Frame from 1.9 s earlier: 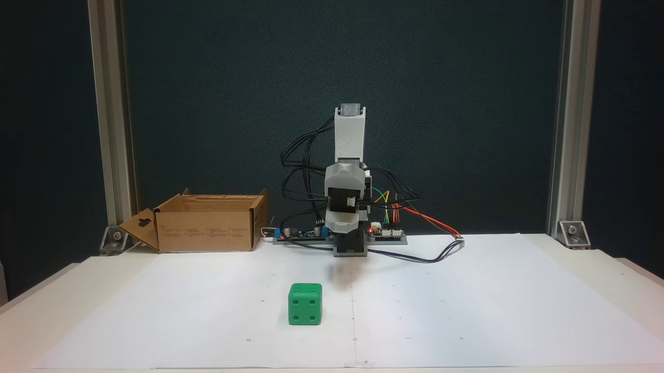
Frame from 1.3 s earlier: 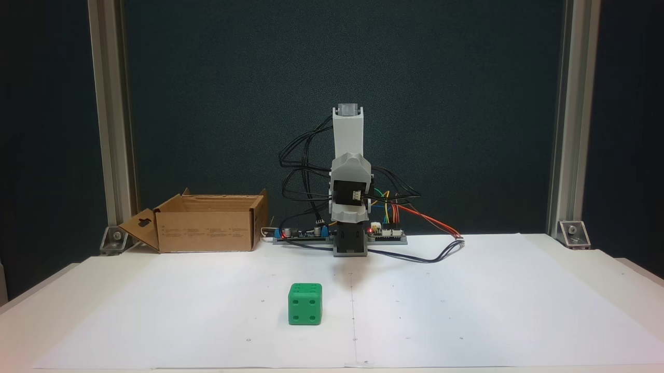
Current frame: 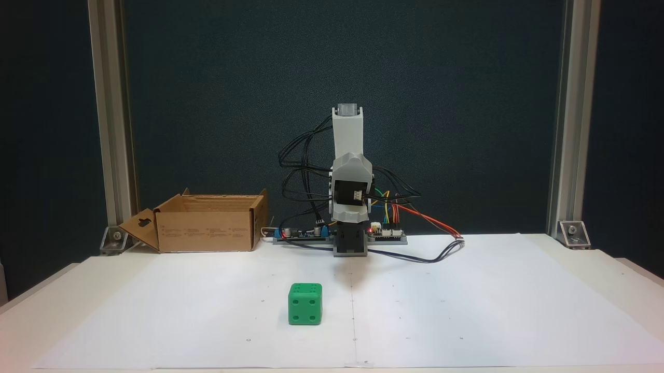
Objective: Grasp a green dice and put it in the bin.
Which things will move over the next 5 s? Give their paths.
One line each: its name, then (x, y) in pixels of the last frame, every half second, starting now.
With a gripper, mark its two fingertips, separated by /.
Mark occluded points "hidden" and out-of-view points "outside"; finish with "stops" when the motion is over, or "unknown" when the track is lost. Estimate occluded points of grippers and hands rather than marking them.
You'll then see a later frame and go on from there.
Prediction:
gripper: (359, 157)/(357, 201) (344, 177)/(343, 219) (339, 175)/(343, 206) (326, 194)/(336, 199) (310, 202)/(319, 204) (309, 218)/(316, 216) (302, 251)/(310, 244) (300, 254)/(308, 247) (297, 290)/(306, 274) (294, 319)/(304, 299) (294, 332)/(304, 310)

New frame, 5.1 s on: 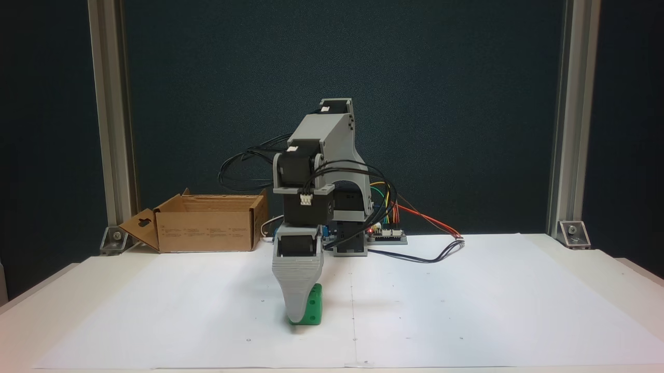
green dice: (305, 304) (305, 304) (305, 304) (305, 302) (306, 296) (313, 224) (304, 187) (258, 185) (214, 185) hidden hidden
gripper: (295, 334)/(305, 312) (299, 337)/(308, 314) (298, 340)/(306, 320) (299, 336)/(304, 323) (298, 334)/(303, 323) (308, 240)/(312, 238) (303, 205)/(307, 207) (201, 192)/(220, 195) (190, 185)/(207, 188) (204, 201)/(219, 203) (188, 195)/(216, 200)

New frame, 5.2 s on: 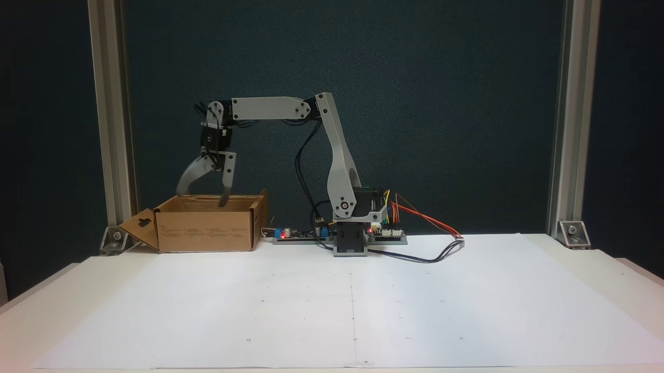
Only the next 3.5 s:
gripper: (179, 191)/(208, 198) (129, 96)/(156, 131) (336, 99)/(339, 143) (385, 119)/(381, 165) (363, 110)/(363, 161) (358, 119)/(358, 168) (348, 139)/(348, 186) (347, 149)/(348, 195)

